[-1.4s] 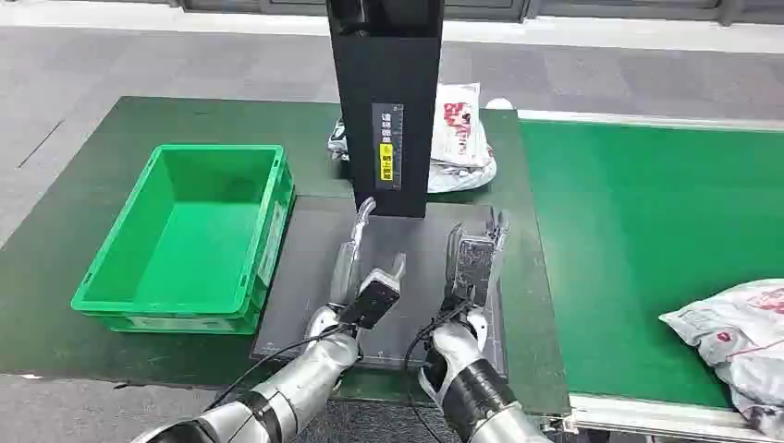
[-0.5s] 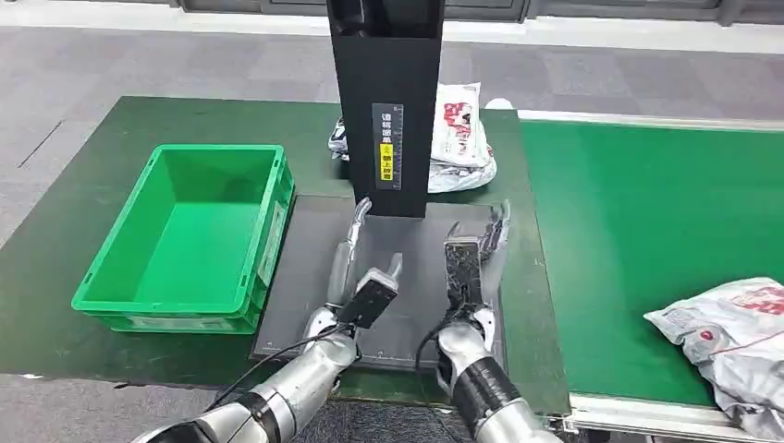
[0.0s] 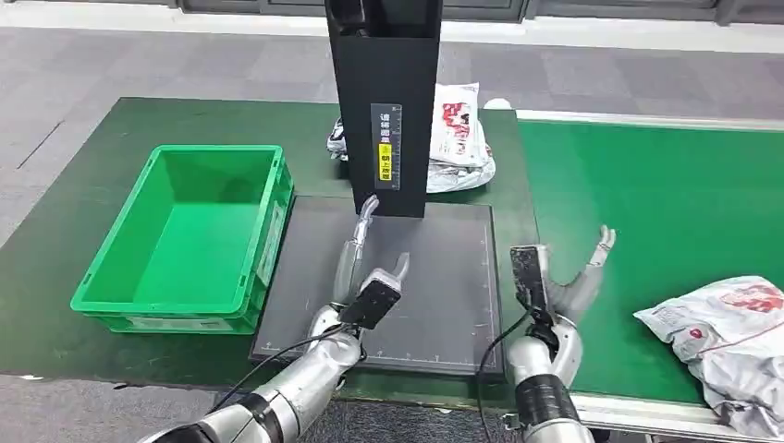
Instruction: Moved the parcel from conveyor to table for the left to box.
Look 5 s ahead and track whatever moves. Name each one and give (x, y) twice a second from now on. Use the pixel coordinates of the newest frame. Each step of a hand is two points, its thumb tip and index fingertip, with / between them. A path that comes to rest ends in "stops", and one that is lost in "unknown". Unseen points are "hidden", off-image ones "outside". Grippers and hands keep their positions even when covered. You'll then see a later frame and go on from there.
crumpled grey parcel with red print: (728, 343) (722, 343) (717, 344) (713, 343) (704, 338) (664, 315) (625, 291) (557, 273) (489, 255) (410, 263) (405, 268)
white parcel with brown smudge: hidden hidden hidden hidden hidden hidden (779, 259) (777, 263) (776, 266) (773, 271) (770, 275)
left robot hand: (407, 253)/(376, 197) (406, 254)/(376, 197) (406, 254)/(376, 197) (399, 253)/(369, 196) (385, 249)/(352, 193) (378, 246)/(345, 191) (371, 244)/(337, 188) (377, 231)/(341, 175) (383, 219)/(345, 162) (392, 213)/(362, 157) (390, 217)/(361, 165)
right robot hand: (546, 247)/(605, 226) (600, 279)/(663, 263) (654, 311)/(720, 299) (681, 335)/(742, 325) (668, 334)/(713, 325) (650, 291)/(694, 287) (632, 248)/(675, 248) (546, 238)/(583, 226) (460, 228)/(490, 203) (396, 216)/(418, 184) (404, 218)/(413, 178)

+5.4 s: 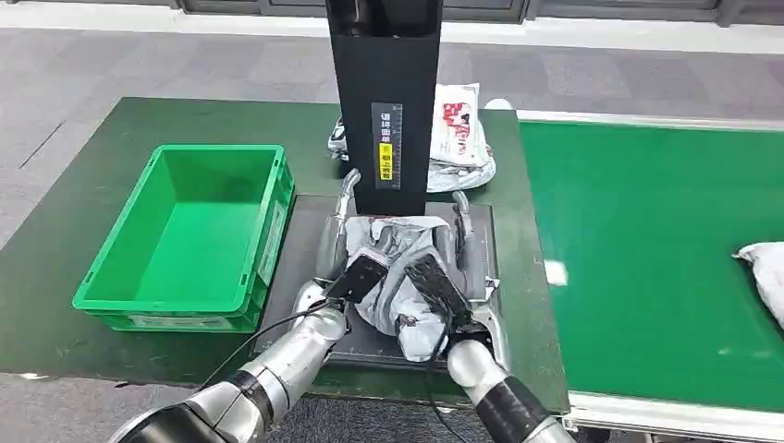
crumpled grey parcel with red print: (405, 277) (411, 289) (418, 306) (419, 314) (409, 268) (373, 219) (283, 210) (193, 201) (181, 200) (187, 202) (190, 203)
white parcel with brown smudge: (768, 279) (765, 284) (763, 289) (760, 293) (757, 297) (753, 300) (748, 304) (743, 308) (738, 310) (732, 312) (728, 312)
left robot hand: (390, 228)/(358, 171) (403, 245)/(397, 199) (421, 275)/(437, 238) (433, 304)/(447, 272) (402, 255)/(407, 221) (351, 208)/(348, 174) (276, 183)/(262, 143) (201, 158)/(175, 111) (215, 153)/(191, 114) (250, 154)/(233, 125) (303, 186)/(287, 151)
right robot hand: (439, 229)/(457, 192) (494, 236)/(515, 198) (542, 243)/(566, 202) (551, 255)/(578, 212) (552, 273)/(577, 233) (552, 283)/(577, 245) (555, 294)/(584, 256) (559, 305)/(591, 266) (559, 304)/(589, 265) (558, 299)/(585, 261) (589, 301)/(628, 273)

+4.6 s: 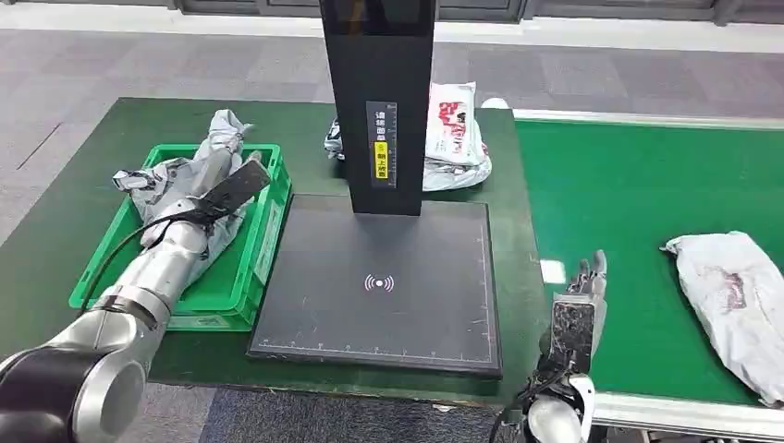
white parcel with brown smudge: (731, 312) (727, 313) (723, 313) (719, 314) (714, 315) (708, 316) (702, 317) (680, 308) (598, 264) (517, 220) (446, 267)
left robot hand: (257, 154)/(241, 127) (315, 194)/(298, 156) (373, 234)/(356, 185) (390, 254)/(372, 203) (380, 262)/(361, 213) (373, 267)/(354, 219) (372, 265)/(352, 217) (370, 261)/(349, 213) (363, 257)/(342, 207) (356, 253)/(336, 202) (352, 241)/(325, 190)
right robot hand: (557, 299)/(584, 261) (597, 302)/(639, 276) (636, 306)/(694, 291) (657, 318)/(718, 307) (665, 336)/(723, 322) (671, 347)/(727, 331) (671, 350)/(724, 337) (655, 349)/(692, 342) (574, 314)/(606, 303) (492, 279)/(519, 264) (421, 313)/(446, 284)

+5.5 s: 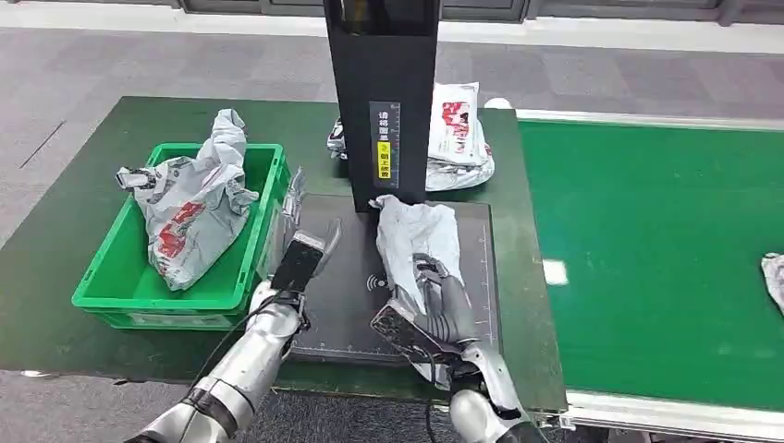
white parcel with brown smudge: (425, 281) (413, 295) (406, 303) (408, 303) (408, 310) (400, 308) (358, 230) (198, 172) (153, 172) (184, 195) (197, 200)
large white parcel with SF logo: (775, 280) (772, 284) (769, 288) (766, 292) (763, 297) (760, 302) (758, 304) (755, 307) (751, 311) (748, 314) (745, 316)
left robot hand: (338, 220)/(301, 169) (346, 221)/(313, 168) (367, 233)/(347, 186) (398, 271)/(398, 230) (408, 308)/(413, 267) (404, 298)/(405, 268) (362, 221)/(350, 195) (221, 161)/(194, 140) (163, 160)/(131, 134) (183, 179)/(150, 141) (203, 168)/(172, 126)
right robot hand: (402, 291)/(419, 257) (432, 287)/(440, 246) (476, 275)/(484, 233) (540, 251)/(556, 222) (573, 237)/(600, 221) (560, 242)/(603, 225) (556, 241)/(601, 223) (560, 236)/(606, 219) (562, 242)/(608, 227) (564, 249)/(608, 234) (565, 253)/(606, 238)

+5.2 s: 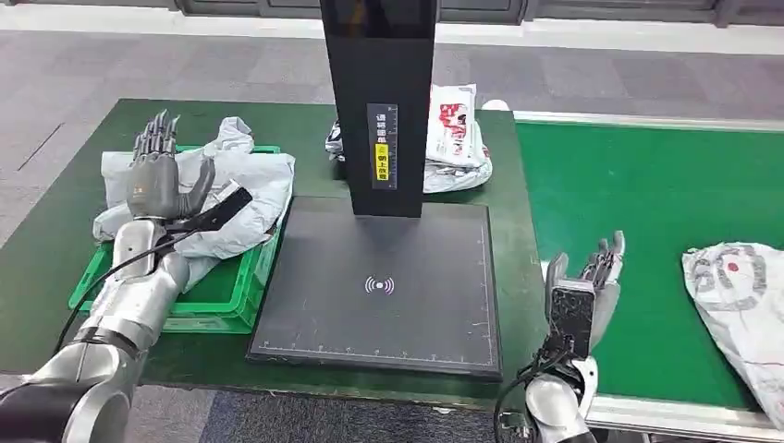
large white parcel with SF logo: (744, 317) (740, 321) (737, 323) (733, 325) (731, 326) (727, 327) (724, 328) (720, 329) (714, 329) (708, 330) (623, 304)
left robot hand: (208, 158)/(178, 116) (186, 153)/(164, 125) (302, 189)/(288, 146) (387, 233)/(372, 174) (413, 267)/(404, 208) (403, 272)/(390, 217) (392, 278)/(375, 227) (382, 282)/(364, 234) (378, 280)/(363, 233) (373, 277)/(359, 233) (359, 261)/(336, 215)
right robot hand: (564, 255)/(604, 240) (566, 258)/(592, 246) (599, 260)/(631, 257) (638, 300)/(694, 292) (683, 344)/(748, 330) (672, 343)/(732, 328) (661, 343)/(716, 327) (654, 344)/(704, 327) (656, 349)/(703, 334) (653, 352)/(692, 339) (566, 323)/(599, 309)

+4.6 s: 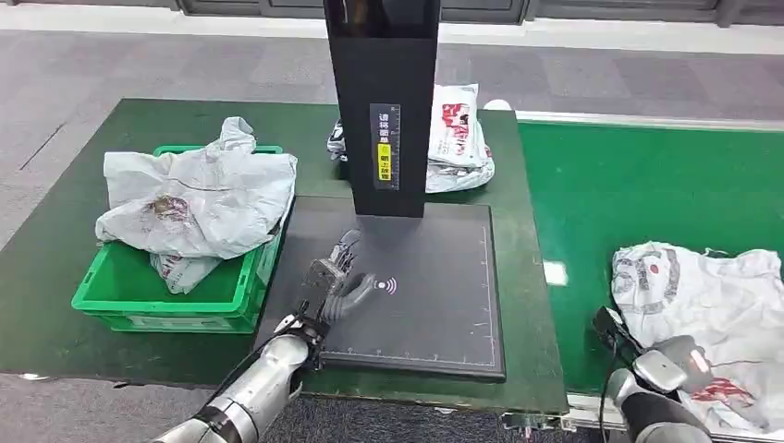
large white parcel with SF logo: (707, 330) (602, 297) (498, 264) (448, 269) (445, 281) (455, 280) (469, 275) (465, 291) (459, 304) stops
left robot hand: (372, 277)/(358, 233) (356, 257)/(331, 211) (339, 237)/(305, 189) (331, 223)/(293, 171) (330, 218)/(291, 164) (332, 212)/(293, 158) (343, 209)/(304, 153) (355, 213)/(320, 155) (365, 222)/(333, 160) (394, 255)/(384, 198) (424, 317)/(433, 266)
right robot hand: (653, 352)/(690, 340) (544, 316)/(576, 301) (435, 279)/(463, 262) (379, 269)/(404, 247) (375, 269)/(404, 237) (397, 265)/(427, 226) (437, 254)/(451, 220) (451, 257)/(454, 224) (462, 264)/(464, 224) (516, 263)/(536, 214) (570, 234)/(599, 216)

